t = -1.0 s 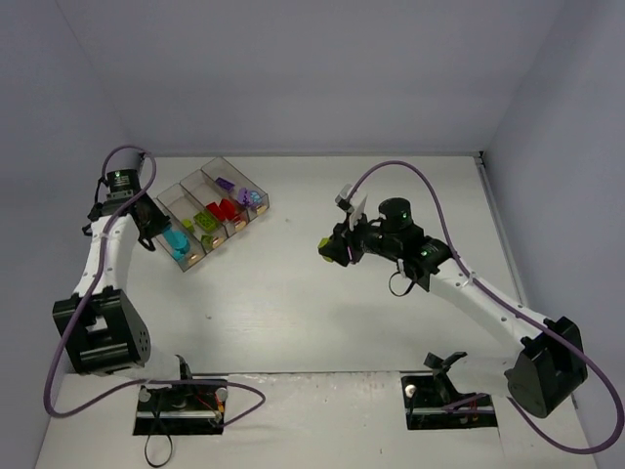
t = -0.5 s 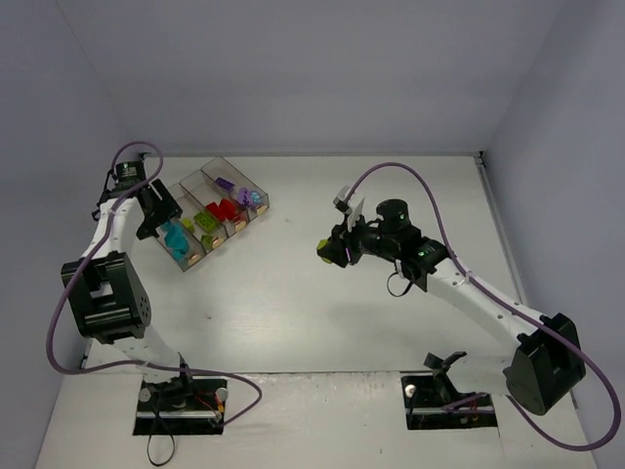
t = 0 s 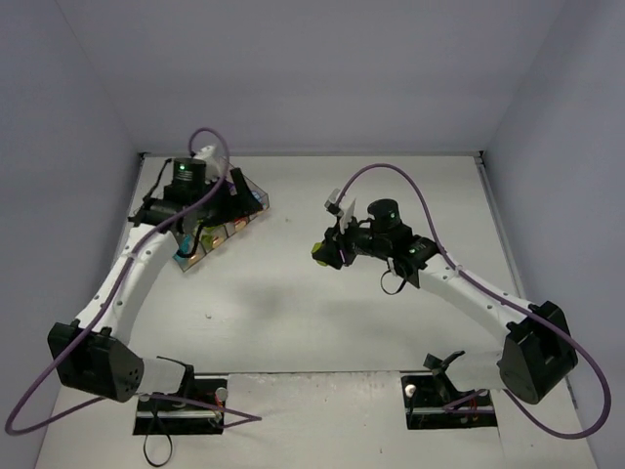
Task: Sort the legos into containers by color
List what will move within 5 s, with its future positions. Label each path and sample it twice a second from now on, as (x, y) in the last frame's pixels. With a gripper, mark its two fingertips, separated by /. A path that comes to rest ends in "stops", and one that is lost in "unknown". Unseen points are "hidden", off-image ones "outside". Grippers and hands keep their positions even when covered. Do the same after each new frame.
lime green lego: (319, 253) (319, 235) (318, 233) hidden hidden hidden (300, 225) hidden (203, 221) stops
robot's left gripper: (233, 215)/(258, 206) (282, 243)/(307, 242) (295, 231)/(320, 231) (302, 222)/(322, 224) (310, 221)/(318, 223) (302, 226)/(309, 228) (271, 230)/(278, 230) (199, 221)/(206, 217) (188, 222)/(210, 211) (163, 204)/(194, 189) (117, 242)/(156, 224)
robot's right gripper: (313, 255)/(319, 246) (315, 224)/(325, 223) (312, 219)/(321, 222) (310, 212)/(319, 216) (307, 212)/(315, 217) (297, 218)/(318, 230) (345, 197)/(369, 213) (363, 211)/(393, 222) (365, 221)/(397, 228) (382, 212)/(420, 216) (423, 204)/(468, 207)

